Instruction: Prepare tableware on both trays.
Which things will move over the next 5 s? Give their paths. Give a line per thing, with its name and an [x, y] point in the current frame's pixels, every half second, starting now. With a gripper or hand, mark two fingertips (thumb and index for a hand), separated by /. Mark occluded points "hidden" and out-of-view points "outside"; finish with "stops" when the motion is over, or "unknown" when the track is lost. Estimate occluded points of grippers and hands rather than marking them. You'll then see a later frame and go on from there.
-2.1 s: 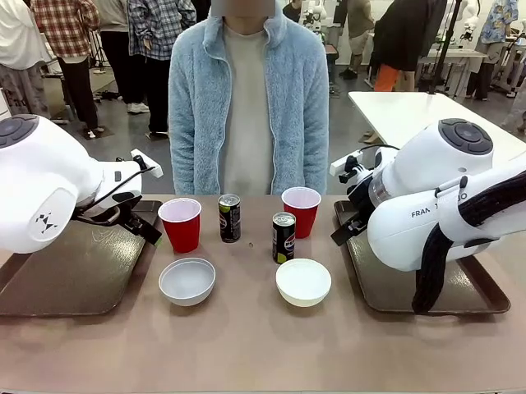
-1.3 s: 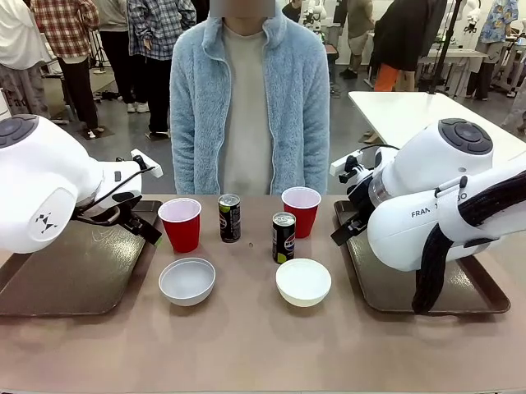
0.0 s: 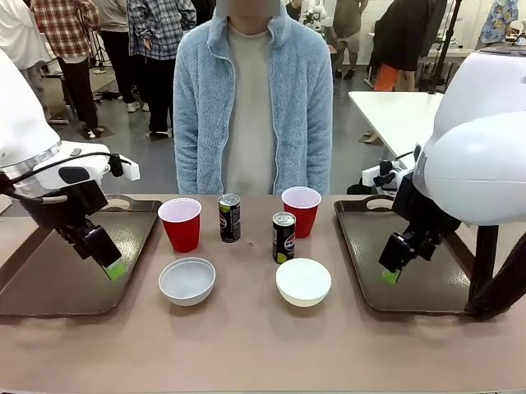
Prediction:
red plastic cup: [181, 225] [181, 225] [181, 225] [181, 225] [181, 225] [181, 225] [181, 225] [182, 208] [183, 181] [184, 153] [141, 170]
hand on the left: outside outside outside outside outside [196, 183]/[190, 188] [202, 211]/[165, 214] [204, 205]/[158, 210] [203, 178]/[161, 188] [203, 150]/[165, 165] [160, 171]/[125, 180]
robot's left gripper: [116, 277]/[91, 258] [116, 249]/[100, 245] [50, 212]/[45, 230] outside outside stops
robot's right gripper: [424, 258]/[391, 278] [416, 256]/[389, 259] [482, 265]/[469, 244] [505, 279]/[493, 255] [524, 276]/[510, 250] [523, 277]/[509, 250] [523, 277]/[509, 251] [523, 275]/[507, 249] [493, 228]/[454, 204] [403, 250]/[354, 245] [373, 259]/[326, 261]

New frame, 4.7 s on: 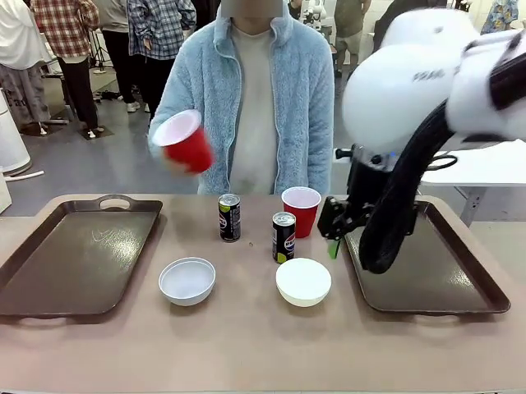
red plastic cup: [185, 142] [111, 188] [66, 216] stops
red plastic cup: [301, 212] [301, 212] [301, 212] [301, 212] [301, 212] [301, 212] [301, 212] [300, 212] [326, 213] [369, 216] [412, 218]
white bowl: [303, 282] [303, 282] [303, 282] [303, 282] [303, 282] [300, 281] [304, 279] [341, 258] [379, 254] [408, 269] [436, 285]
hand on the left: [202, 140]/[167, 156] [132, 192]/[97, 196] [90, 223]/[56, 220] outside outside outside outside outside outside outside outside
hand on the right: outside outside outside outside outside outside [296, 190]/[321, 201] [290, 199]/[317, 208] [312, 200]/[336, 206] [354, 190]/[372, 194] [397, 181]/[408, 183]
robot's right gripper: [385, 254]/[336, 255] [376, 256]/[329, 257] [359, 255]/[314, 252] [347, 273]/[305, 270] [327, 276]/[317, 275] [327, 281]/[320, 281] [330, 283]/[328, 282] [370, 251]/[368, 251] [440, 231]/[438, 231] [467, 274]/[465, 273] [484, 290]/[482, 290]

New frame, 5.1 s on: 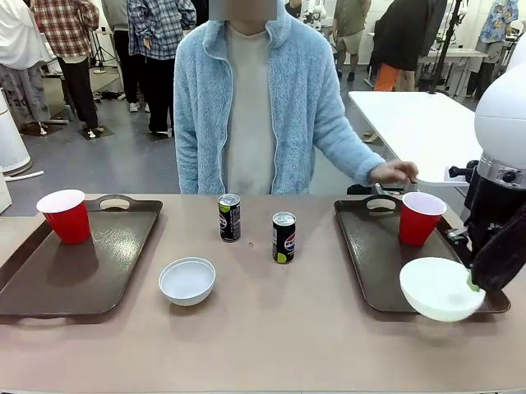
black soda can: [229, 218] [229, 218] [229, 218] [229, 218] [229, 218] [229, 218] [229, 218] [234, 192] [242, 149] [250, 119] [242, 131]
white bowl: [442, 288] [421, 277] [400, 266] [398, 270] stops
hand on the left: outside outside outside outside outside outside [246, 212]/[231, 222] [243, 184]/[240, 197] [238, 138]/[255, 155] [240, 106]/[265, 126] [233, 119]/[252, 135]
robot's left gripper: outside outside outside outside outside outside outside outside [2, 212]/outside [59, 254]/[20, 234] [84, 257]/[50, 238]
robot's right gripper: [479, 287]/[477, 287] [434, 260]/[433, 259] [422, 266]/[421, 266] [440, 272]/[408, 265] [461, 245]/[414, 237] [488, 223]/[432, 219] [486, 225]/[431, 220] [487, 226]/[433, 220] outside/[479, 222] outside/[516, 229] outside

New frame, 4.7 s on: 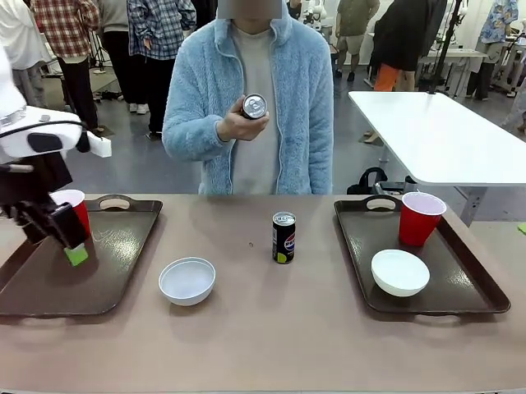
black soda can: [252, 110] [204, 157] [104, 215] [35, 247] [30, 254] stops
black soda can: [284, 238] [284, 238] [284, 238] [284, 238] [284, 238] [284, 238] [284, 238] [284, 238] [284, 238] [291, 232] [309, 217]
hand on the left: [243, 97]/[268, 117] [206, 142]/[206, 156] [120, 200]/[87, 205] [62, 216]/[31, 215] [103, 178]/[93, 183] [186, 195]/[180, 199] outside outside outside outside outside
hand on the right: outside outside outside outside outside outside outside outside outside [291, 201]/[303, 200] [297, 209]/[318, 213]
robot's left gripper: [78, 261]/[43, 242] [78, 259]/[44, 240] outside outside [33, 253]/outside [114, 242]/[76, 226] [154, 259]/[117, 245] [164, 280]/[130, 268] [163, 285]/[157, 284] stops
robot's right gripper: outside/[524, 234] outside outside outside outside outside stops

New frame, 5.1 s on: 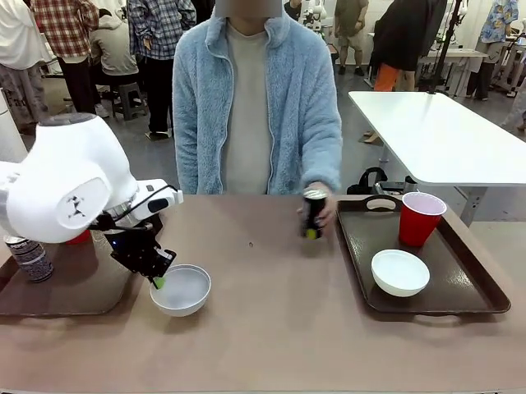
black soda can: [313, 214] [367, 217] [375, 221] stops
light grey bowl: [181, 290] [151, 257] [101, 230] [80, 225] [81, 230] [85, 256] [89, 266] stops
hand on the right: [298, 211]/[321, 216] [353, 217]/[381, 214] [353, 196]/[369, 195] outside outside outside outside outside outside outside outside
robot's left gripper: [160, 286]/[159, 285] [135, 255]/[134, 255] [78, 227]/[76, 227] [47, 220]/[45, 220] [58, 232]/[56, 232] [63, 257]/[61, 257] [75, 266]/[56, 265] [81, 257]/[46, 254] [73, 249]/[29, 242] stops

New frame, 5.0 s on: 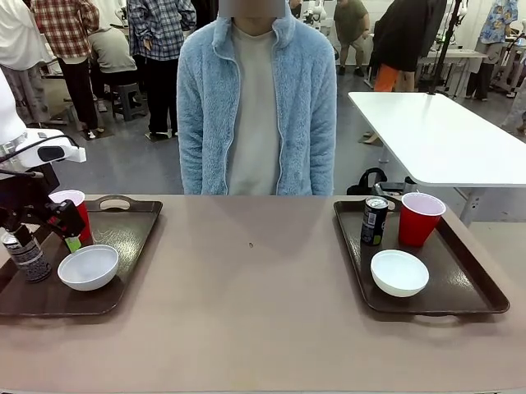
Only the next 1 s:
robot's left gripper: [73, 250]/[29, 245] [48, 188]/[22, 213] outside

